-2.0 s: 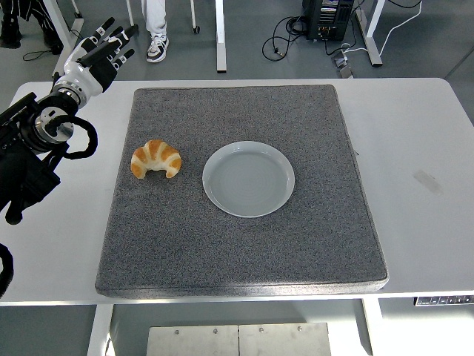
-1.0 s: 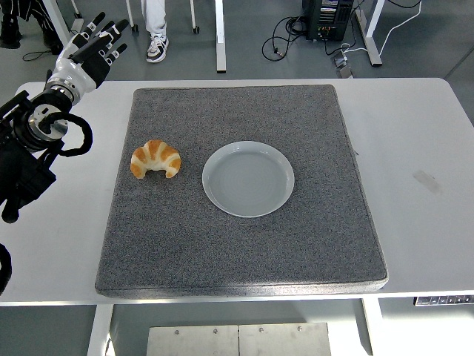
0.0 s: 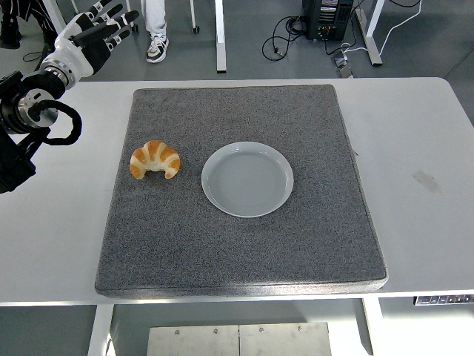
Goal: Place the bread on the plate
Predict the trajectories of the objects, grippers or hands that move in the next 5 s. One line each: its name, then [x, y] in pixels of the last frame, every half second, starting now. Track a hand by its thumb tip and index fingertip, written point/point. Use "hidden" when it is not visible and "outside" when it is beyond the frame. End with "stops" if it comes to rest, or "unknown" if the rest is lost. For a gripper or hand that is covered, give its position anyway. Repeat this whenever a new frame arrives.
croissant bread: [156, 158] [156, 158] [156, 158] [156, 158] [156, 158] [156, 158] [156, 158] [156, 158] [156, 158] [158, 147] [181, 142]
robot hand: [137, 13]/[113, 0] [142, 50]/[120, 20] [116, 55]/[97, 16] [139, 107]/[136, 60] [148, 156]/[161, 106] [144, 171]/[160, 123] [155, 177]/[170, 130] [160, 180]/[174, 133] [162, 174]/[174, 141] [164, 158]/[174, 135] [187, 153]/[199, 130]

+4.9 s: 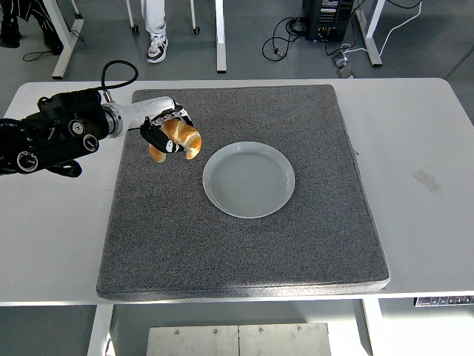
croissant bread: [176, 139] [201, 156] [188, 104] [217, 137] [238, 163] [239, 166] [238, 168] stops
robot hand: [182, 149]/[193, 126] [206, 168]/[222, 146] [193, 117]/[210, 93] [223, 149]/[239, 127] [243, 173]/[260, 153] [244, 178]/[261, 157] [242, 182]/[264, 150] [247, 169]/[269, 120] [244, 106]/[247, 44] [221, 42]/[201, 6] [151, 7]/[123, 0]

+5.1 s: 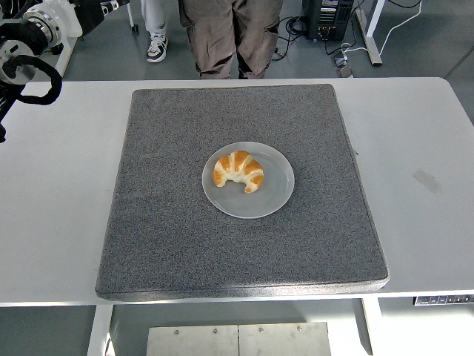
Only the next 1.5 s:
robot hand: [128, 0]/[100, 0] [120, 4]/[93, 0] [122, 15]/[101, 5] [125, 23]/[105, 13]

